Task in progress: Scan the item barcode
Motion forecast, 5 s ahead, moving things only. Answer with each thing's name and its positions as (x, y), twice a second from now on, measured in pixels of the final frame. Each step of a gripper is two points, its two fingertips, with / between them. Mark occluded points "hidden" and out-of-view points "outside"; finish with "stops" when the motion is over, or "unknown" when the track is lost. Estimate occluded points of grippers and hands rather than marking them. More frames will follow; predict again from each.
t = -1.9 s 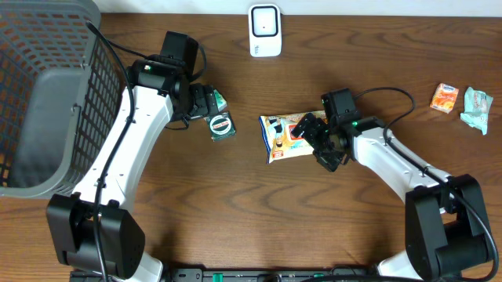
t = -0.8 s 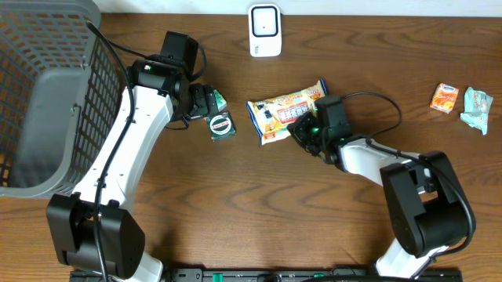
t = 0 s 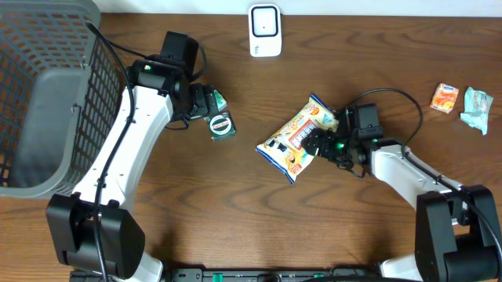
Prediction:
yellow snack bag: (300, 138) (300, 138) (297, 127) (293, 116) (293, 92) (275, 23) (271, 25) (309, 41) (373, 67) (425, 89) (425, 89)
small orange packet: (444, 98) (444, 98) (444, 98) (444, 98) (444, 98) (444, 98) (444, 98) (446, 99) (450, 102) (453, 104) hidden
robot's right gripper: (303, 144)/(327, 153) (300, 128)/(320, 144) (296, 129)/(296, 129) (307, 111)/(307, 111) (307, 87)/(307, 87) (293, 11)/(293, 11) (279, 8)/(279, 8) (335, 20)/(335, 20) (440, 41)/(444, 42) (424, 43)/(451, 52) (395, 76)/(407, 80)

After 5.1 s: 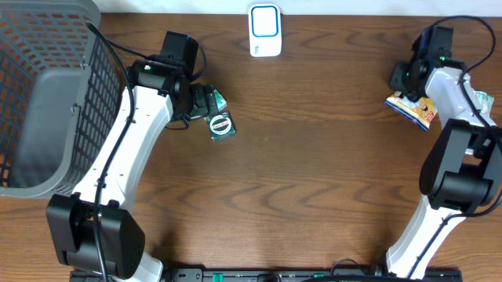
yellow snack bag: (425, 89) (425, 89) (425, 89) (433, 92) (437, 93) stops
crinkled mint green packet: (476, 110) (476, 110) (476, 110) (486, 109) (493, 109) stops
robot's left gripper: (169, 118)/(208, 108) (169, 118)/(208, 108) (169, 118)/(208, 108) (169, 118)/(208, 108) (169, 118)/(208, 108) (169, 118)/(208, 108) (169, 118)/(208, 108) (169, 118)/(208, 108) (170, 114)/(208, 105) (181, 109)/(218, 94) (176, 85)/(214, 82)
robot's right gripper: (397, 81)/(408, 85) (413, 90)/(429, 95) (405, 78)/(405, 78) (418, 96)/(418, 96) (411, 70)/(423, 76) (286, 69)/(310, 71) (256, 89)/(290, 88) (348, 83)/(382, 97) (360, 83)/(394, 98) stops

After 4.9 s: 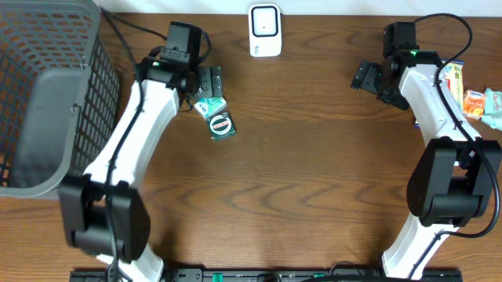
small teal and white tissue pack: (210, 104) (210, 104) (210, 104) hidden (251, 99) (251, 99) (261, 104) (283, 124) (301, 142) (301, 142) hidden
robot's left gripper: (176, 85)/(214, 82) (189, 85)/(210, 84) (194, 101)/(213, 102) (242, 109)/(259, 109) (277, 115)/(295, 117) (236, 72)/(237, 72) (240, 89)/(241, 89) (297, 121)/(299, 122) (268, 126)/(270, 126) (287, 153)/(288, 153) (308, 165)/(309, 165)

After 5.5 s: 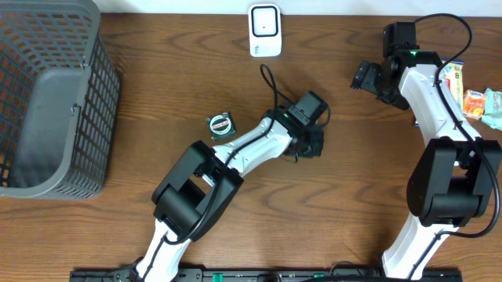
small teal and white tissue pack: hidden (299, 129) hidden hidden hidden (275, 107) stops
robot's left gripper: (312, 150)/(314, 150) (271, 91)/(272, 91) (314, 131)/(316, 131) (310, 137)/(311, 138) (293, 113)/(295, 113) (259, 86)/(260, 86) (198, 92)/(229, 89) (149, 119)/(188, 112) stops

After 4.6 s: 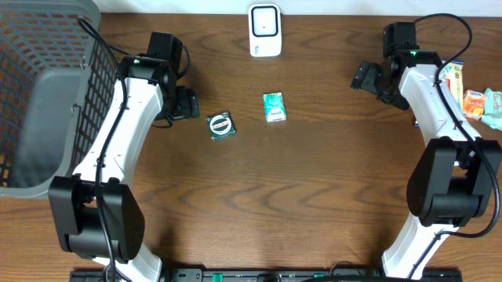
robot's right gripper: (360, 83)/(393, 98) (360, 83)/(393, 98) (360, 83)/(393, 98) (359, 80)/(392, 96) (316, 84)/(346, 99) (261, 87)/(293, 88) (266, 85)/(293, 83) (271, 101)/(289, 101) (270, 107)/(281, 107) (277, 108)/(280, 108) (278, 99)/(278, 99)

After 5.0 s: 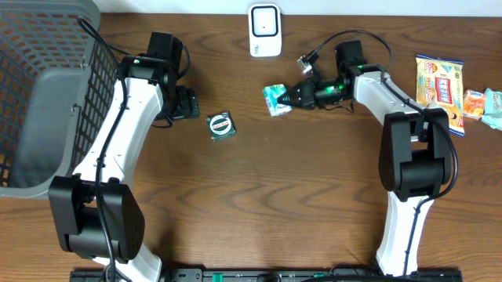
small teal and white tissue pack: (277, 99) (273, 90) (276, 83) (282, 77) (285, 74) (283, 75) (272, 80) (277, 89) hidden hidden hidden
robot's right gripper: (279, 100)/(279, 100) (275, 93)/(275, 93) (283, 78)/(283, 78) (287, 76)/(287, 76) (287, 75)/(287, 75) (287, 75)/(287, 75) (276, 81)/(276, 81) (280, 95)/(280, 95) (278, 34)/(278, 34) outside (272, 17)/(272, 17)

